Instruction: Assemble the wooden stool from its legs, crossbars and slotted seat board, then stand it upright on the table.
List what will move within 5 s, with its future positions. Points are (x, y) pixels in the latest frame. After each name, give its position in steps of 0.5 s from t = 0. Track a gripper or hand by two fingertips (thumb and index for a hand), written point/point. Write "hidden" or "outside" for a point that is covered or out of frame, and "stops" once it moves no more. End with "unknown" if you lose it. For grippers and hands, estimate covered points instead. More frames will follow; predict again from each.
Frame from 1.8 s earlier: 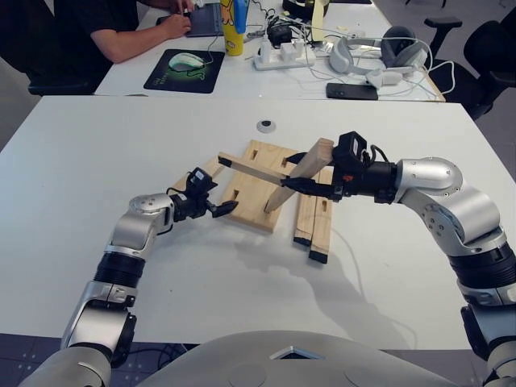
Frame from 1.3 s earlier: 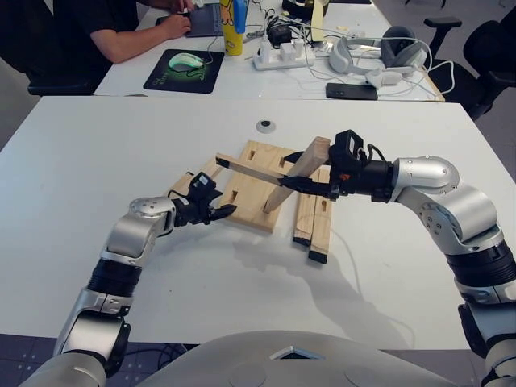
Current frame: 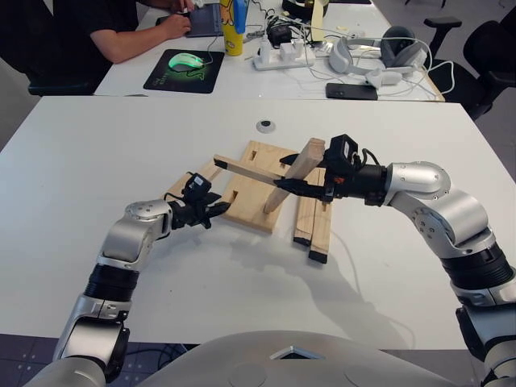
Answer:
slotted wooden seat board: (259, 185) (271, 189) (280, 191) (280, 190) (282, 190) (290, 190) (289, 187) (284, 181) stops
wooden stool leg: (294, 175) (305, 177) (320, 182) (327, 184) (332, 184) (346, 183) (339, 179) (324, 174) stops
short wooden crossbar with black ends: (249, 171) (258, 175) (272, 178) (278, 177) (282, 178) (295, 178) (290, 173) (277, 164) (274, 163) (278, 164) (278, 165)
wooden stool leg: (307, 202) (314, 203) (320, 203) (320, 203) stops
wooden stool leg: (322, 214) (329, 216) (335, 218) (336, 219) stops
left gripper: (231, 205)/(222, 196) (239, 208)/(231, 200) (246, 210)/(239, 203) (247, 210)/(240, 203) (250, 210)/(243, 204) (258, 212)/(251, 207) (254, 206)/(249, 202) (246, 195)/(242, 193) (246, 193)/(242, 192) (248, 193)/(244, 192) (254, 197)/(251, 195)
right gripper: (274, 182)/(280, 160) (278, 203)/(292, 182) (295, 215)/(315, 193) (338, 168)/(357, 147) (383, 93)/(397, 78) (372, 63)/(377, 57) (385, 35)/(389, 32) (348, 69)/(352, 66) outside outside (314, 51)/(318, 46)
human hand on the left: (185, 17)/(191, 23) (186, 11)/(192, 16) (186, 6)/(192, 12) (186, 4)/(192, 10) (187, 2)/(193, 8) (187, 1)/(194, 6) (185, 1)/(191, 6) stops

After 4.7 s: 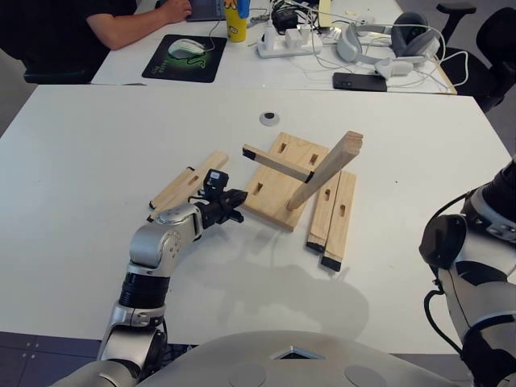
left gripper: (248, 193)/(244, 191) (258, 200)/(255, 198) (258, 198)/(255, 198) (255, 201)/(252, 199) (256, 201)/(253, 199) (256, 199)/(253, 198) (255, 201)/(251, 199) (255, 202)/(252, 200) (258, 202)/(254, 200) (262, 201)/(259, 199) (267, 199)/(263, 198)
right gripper: outside (314, 51)/(318, 46) outside (278, 95)/(281, 90) outside (297, 85)/(301, 81) outside outside outside outside (356, 48)/(360, 44)

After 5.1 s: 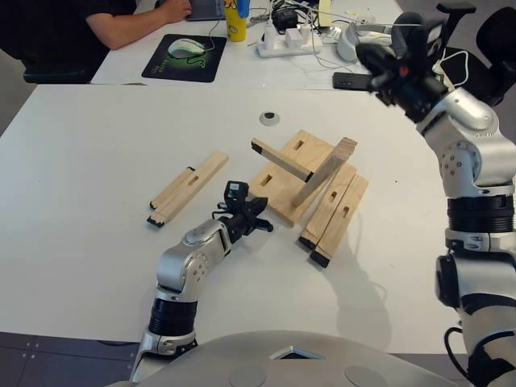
slotted wooden seat board: (294, 177) (294, 177) (294, 177) (293, 177) (284, 175) (270, 174) stops
short wooden crossbar with black ends: (281, 160) (281, 160) (281, 160) (280, 161) (275, 162) (267, 167) stops
wooden stool leg: (339, 220) (339, 220) (339, 220) (339, 220) (340, 220) (340, 219) (340, 219) (340, 219) (340, 219) (340, 219) (351, 210)
left gripper: (268, 199)/(264, 198) (243, 179)/(240, 178) (221, 163)/(218, 161) (214, 161)/(211, 159) (220, 161)/(217, 159) (220, 156)/(216, 154) (186, 134)/(182, 132) (152, 111)/(148, 110) (148, 114)/(144, 113) (150, 116)/(146, 115) (157, 114)/(153, 112)
right gripper: (356, 48)/(360, 44) (347, 109)/(350, 105) (340, 162)/(341, 159) (331, 176)/(333, 173) (317, 168)/(318, 165) (307, 157)/(310, 153) (324, 170)/(335, 163) (341, 182)/(359, 173) (336, 217)/(353, 204) (316, 236)/(329, 217) (325, 243)/(335, 220)

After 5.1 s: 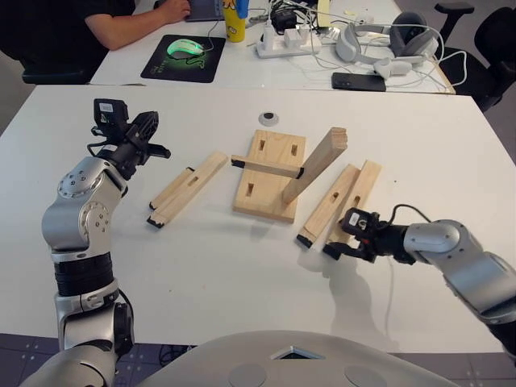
wooden stool leg: (329, 205) (330, 205) (330, 205) (330, 205) (330, 205) (332, 202) (339, 195) (343, 185) stops
wooden stool leg: (353, 208) (368, 188) (368, 188) (368, 188) (368, 188) (368, 188) (368, 187) (368, 182) stops
left gripper: (158, 113)/(154, 111) (156, 117)/(152, 116) (156, 122)/(152, 121) (161, 124)/(157, 123) (168, 123)/(164, 122) (173, 122)/(170, 120) (175, 122)/(171, 120) (173, 127)/(169, 125) (179, 128)/(174, 126) (184, 127)/(180, 125) (188, 125)/(184, 123)
right gripper: (329, 244)/(339, 221) (352, 189)/(366, 167) (329, 221)/(344, 208) (316, 244)/(332, 236) (308, 249)/(326, 242) (310, 248)/(329, 243) (325, 239)/(345, 235) (334, 227)/(355, 219) (335, 204)/(356, 198) (335, 189)/(357, 185) (331, 196)/(352, 194)

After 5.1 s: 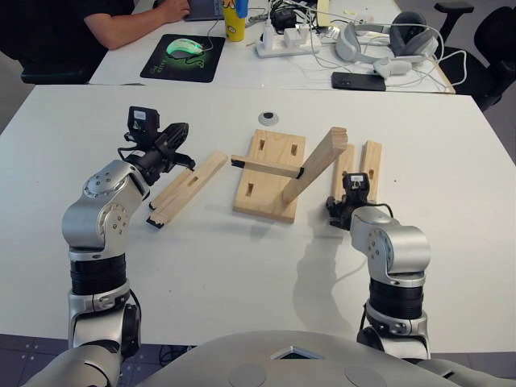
wooden stool leg: (342, 184) (332, 178) (344, 150) (332, 54) (303, 22) (281, 40) (271, 50) (264, 52) (258, 44) (212, 32) (163, 60)
left gripper: (189, 124)/(185, 123) (185, 121)/(181, 120) (159, 103)/(154, 102) outside outside outside outside outside outside outside (172, 17)/(166, 13)
right gripper: (330, 198)/(351, 195) (327, 196)/(344, 193) (336, 171)/(355, 170) (320, 56)/(338, 55) (291, 16)/(310, 13) (271, 42)/(290, 33) (265, 63)/(282, 49) (265, 75)/(279, 58) (270, 72)/(274, 54) (340, 135)/(358, 114) (314, 199)/(330, 172)

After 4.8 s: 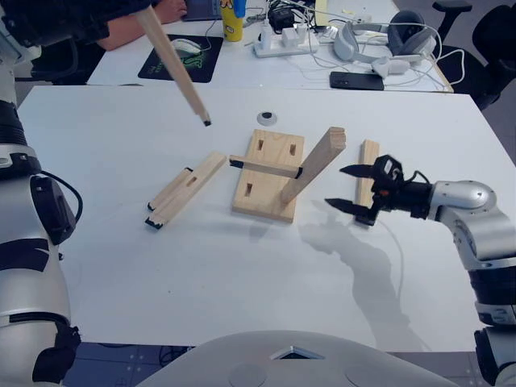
wooden stool leg: (314, 166) (314, 166) (317, 164) (327, 158) (323, 160) (322, 160) (322, 160) (320, 162) (317, 163) (325, 160) (329, 158)
short wooden crossbar with black ends: (267, 167) (267, 167) (270, 166) (280, 164) (275, 164) (274, 164) (275, 164) (273, 164) (272, 164) (279, 167) (284, 173)
wooden stool leg: (167, 51) (158, 74) (168, 102) (197, 147) (201, 147) (198, 150) (201, 153) (209, 155) (216, 158) (232, 167) (243, 179)
left gripper: (172, 0)/(165, 0) (173, 43)/(168, 32) (188, 82)/(184, 66) (217, 132)/(213, 116) (223, 134)/(218, 116) (217, 136)/(213, 119) (221, 141)/(215, 123) (230, 146)/(224, 127) (239, 151)/(232, 131) (256, 161)/(249, 141) (268, 173)/(263, 153)
right gripper: (325, 200)/(339, 170) (298, 197)/(316, 174) (295, 195)/(307, 181) (311, 190)/(317, 181) (320, 187)/(323, 184) (320, 171)/(322, 168) (310, 181)/(311, 178) (307, 189)/(309, 187) (305, 198)/(307, 195) (305, 202)/(307, 198) (308, 198)/(310, 195)

